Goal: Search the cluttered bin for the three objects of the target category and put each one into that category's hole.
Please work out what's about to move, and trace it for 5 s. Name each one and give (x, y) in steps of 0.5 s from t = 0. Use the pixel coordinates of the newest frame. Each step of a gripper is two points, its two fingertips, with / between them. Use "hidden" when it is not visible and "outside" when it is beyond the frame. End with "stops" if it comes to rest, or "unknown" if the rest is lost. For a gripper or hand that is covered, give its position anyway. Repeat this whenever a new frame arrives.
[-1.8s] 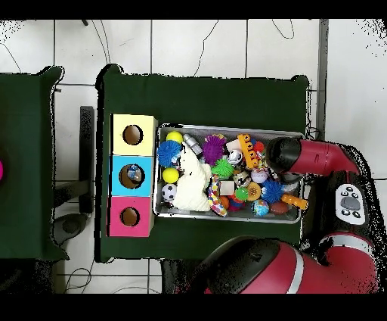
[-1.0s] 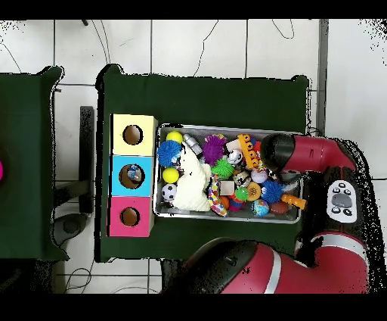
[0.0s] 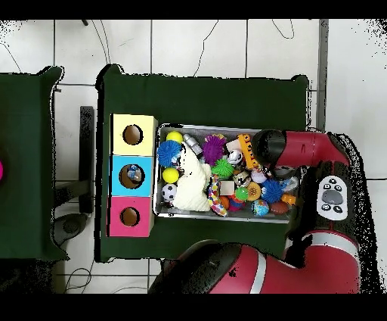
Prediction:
gripper: (279, 175)/(290, 170) (283, 178)/(294, 172) (291, 182)/(303, 177) (290, 180)/(302, 175) (288, 174)/(300, 170) (282, 176)/(294, 172) (278, 178)/(289, 174) (280, 173)/(291, 169) (285, 173)/(297, 169) (287, 177)/(298, 173) (287, 178)/(298, 174)

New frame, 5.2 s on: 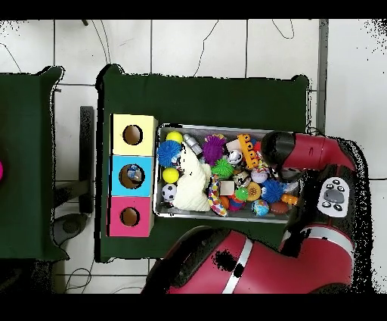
gripper: (285, 178)/(297, 174) (284, 176)/(296, 172) (284, 175)/(295, 171) (283, 178)/(295, 175) (282, 190)/(294, 186) (285, 190)/(297, 186) (292, 178)/(303, 174) (283, 173)/(295, 170) (278, 171)/(289, 168) (277, 171)/(288, 168) (277, 177)/(288, 174)

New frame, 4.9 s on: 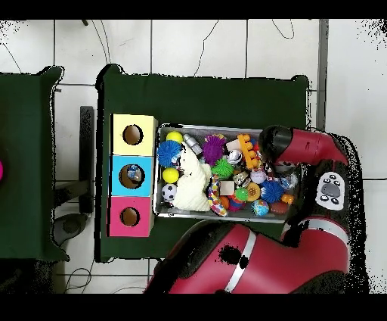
gripper: (276, 175)/(287, 171) (280, 180)/(292, 176) (284, 181)/(296, 177) (284, 186)/(295, 182) (283, 187)/(295, 183) (283, 185)/(295, 182) (284, 181)/(295, 178) (283, 181)/(295, 178) (283, 181)/(294, 178) (287, 180)/(288, 179) (287, 180)/(288, 179)

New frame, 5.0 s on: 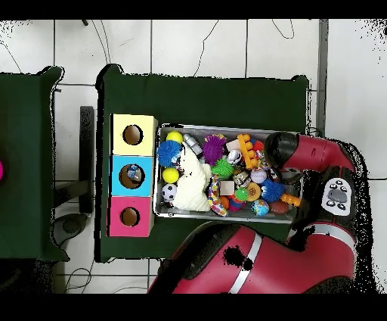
gripper: (287, 179)/(288, 179) (285, 175)/(287, 174) (287, 178)/(289, 178) (290, 176)/(290, 176) (289, 172)/(289, 172) (285, 171)/(285, 171) (277, 172)/(277, 172) (264, 169)/(264, 169) (248, 159)/(248, 159) (225, 157)/(225, 157) (201, 155)/(201, 155)

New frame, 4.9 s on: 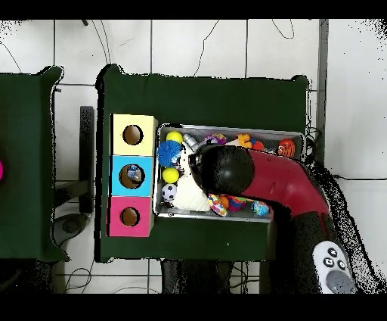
gripper: (211, 155)/(211, 155) (188, 156)/(188, 156) (164, 159)/(164, 159) (145, 162)/(145, 162) (141, 160)/(141, 160) (146, 164)/(146, 164) (146, 169)/(146, 169) (141, 170)/(141, 170) (135, 171)/(135, 171) (135, 172)/(135, 172) (135, 174)/(135, 174)

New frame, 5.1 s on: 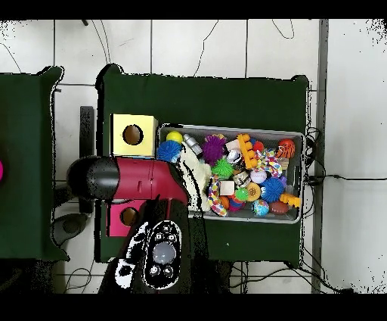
gripper: (135, 175)/(135, 175) (131, 181)/(131, 181) (129, 183)/(129, 183) (130, 181)/(130, 181) (130, 181)/(130, 181) (125, 182)/(134, 182) (124, 182)/(137, 182) (127, 182)/(140, 182) (152, 181)/(165, 181) (182, 183)/(194, 183) (187, 182)/(199, 182)

